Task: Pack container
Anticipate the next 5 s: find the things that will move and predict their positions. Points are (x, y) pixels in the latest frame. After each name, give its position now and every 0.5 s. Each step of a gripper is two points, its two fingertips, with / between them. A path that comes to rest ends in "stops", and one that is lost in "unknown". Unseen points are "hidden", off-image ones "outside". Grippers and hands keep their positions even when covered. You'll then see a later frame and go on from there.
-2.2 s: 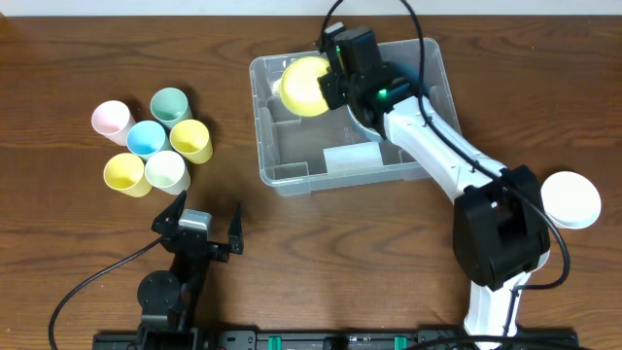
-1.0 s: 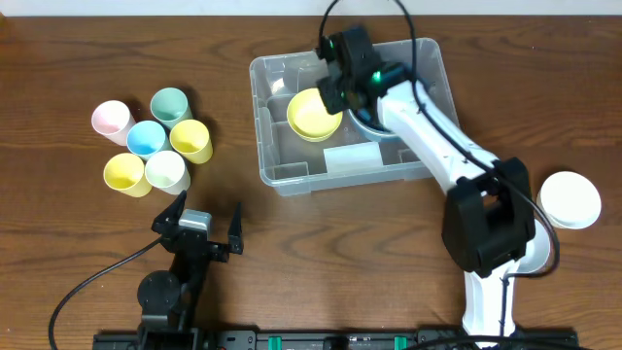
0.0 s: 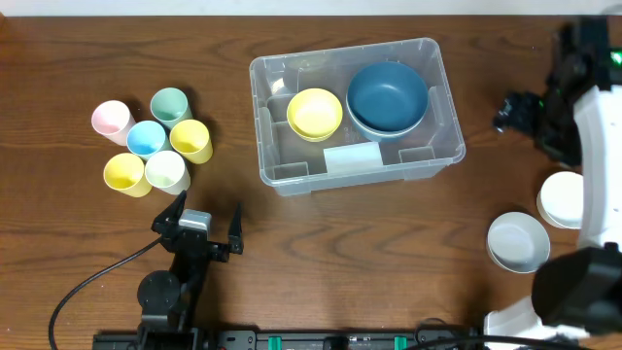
white bowl: (570, 200) (570, 200) (570, 200) (570, 200) (563, 203) (564, 188) (501, 38) (306, 67) hidden hidden hidden
light grey bowl: (518, 242) (518, 242) (518, 242) (518, 242) (518, 242) (505, 250) (505, 250) hidden (505, 250) stops
robot's right gripper: (500, 130)/(551, 156) (523, 182)/(561, 212) (531, 170)/(557, 187) (529, 179)/(551, 194) (535, 191)/(539, 193) (553, 158)/(553, 158) (463, 30)/(463, 30) (281, 89)/(281, 89) (275, 114)/(292, 100) (294, 121)/(317, 105) (298, 61)/(307, 55)

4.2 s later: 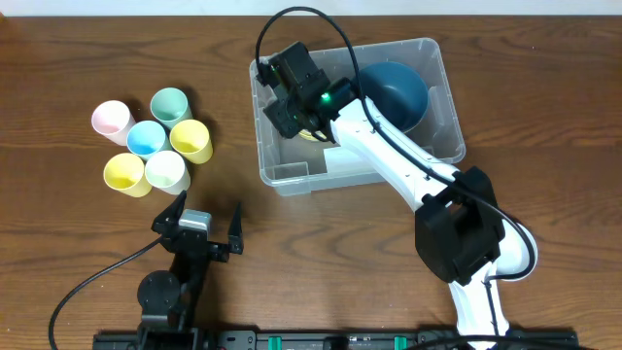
robot's right gripper: (277, 118)/(298, 101) (305, 79)/(325, 67) (285, 78)/(293, 74) (279, 91)/(287, 87) (286, 94)/(294, 90) (289, 97)/(296, 94) (308, 97)/(330, 87) (420, 97)/(461, 93) (514, 127)/(565, 137) (499, 169)/(541, 186) (476, 196)/(506, 217)

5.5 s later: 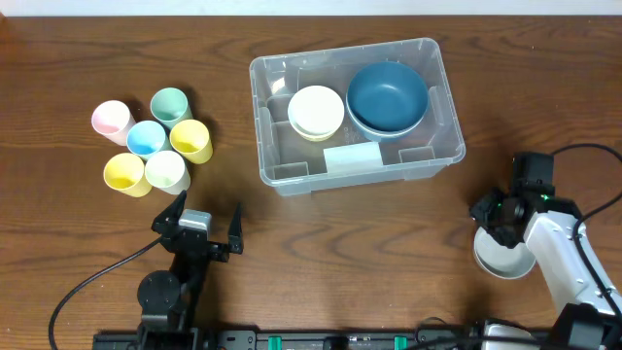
light grey bowl: (504, 249) (530, 206) (523, 156) (380, 79) (311, 65) (314, 92) (315, 110) stops
robot's right gripper: (477, 211)/(493, 225) (495, 213)/(495, 213) (544, 99)/(544, 99) (354, 52)/(354, 52) (287, 89)/(287, 89) (293, 115)/(293, 115) (297, 123)/(300, 121) (281, 130)/(310, 112) (322, 135)/(342, 126) (413, 137)/(413, 137) (425, 145)/(425, 145)

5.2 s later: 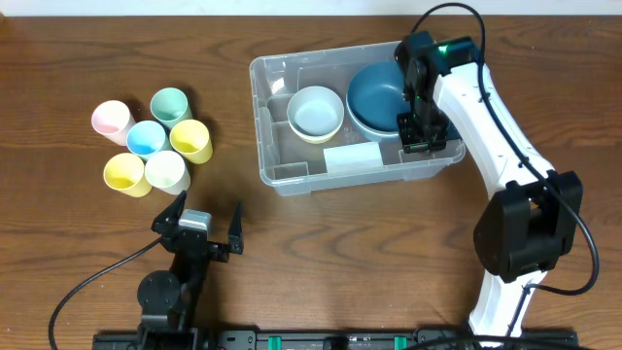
robot's left gripper: (187, 192)/(238, 202) (187, 192)/(238, 202) (187, 192)/(238, 202) (187, 192)/(238, 202) (187, 192)/(238, 202) (194, 195)/(243, 206) (177, 200)/(232, 206) (168, 165)/(226, 163) (180, 141)/(225, 136) (198, 143)/(233, 140) (213, 150)/(216, 150)
robot's right gripper: (426, 152)/(426, 152) (431, 165)/(431, 165) (423, 157)/(423, 157) (455, 88)/(503, 95) (572, 90)/outside (575, 98)/outside stops

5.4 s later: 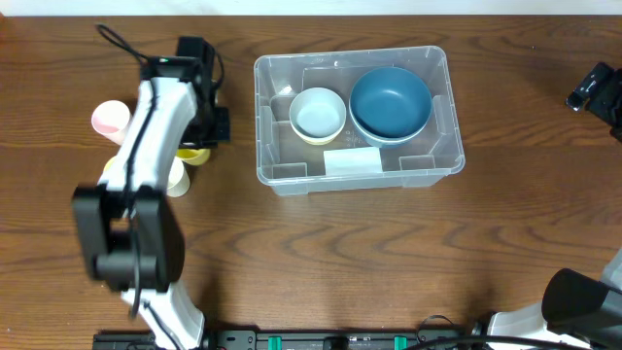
yellow cup: (191, 143) hidden hidden hidden hidden hidden (352, 155) stops
robot's left gripper: (206, 144)/(207, 144) (258, 122)/(259, 122) (341, 145)/(342, 145) (359, 150)/(360, 150) (350, 154)/(367, 163) (330, 146)/(358, 159) (203, 88)/(244, 91) (160, 105)/(199, 102) (182, 115)/(207, 115) (195, 114)/(196, 114) (199, 112)/(200, 112)

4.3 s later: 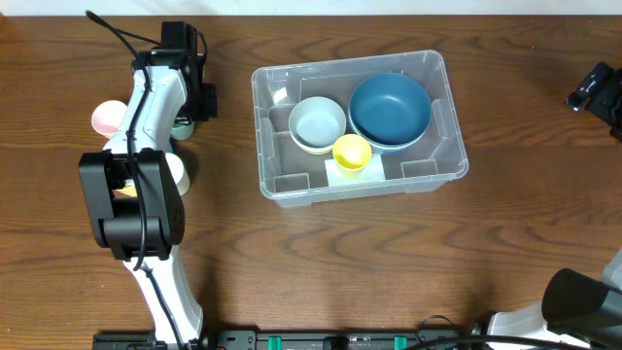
green cup: (174, 116) (176, 117) hidden hidden hidden hidden hidden hidden (353, 152) stops
robot's left gripper: (193, 114)/(198, 114) (196, 116)/(197, 116) (211, 85)/(212, 85) (317, 123)/(318, 123) (357, 160)/(357, 160) (365, 155)/(366, 155) (347, 147)/(365, 161) (262, 115)/(289, 123) (175, 151)/(205, 147) (169, 179)/(196, 170) (177, 181)/(202, 172)

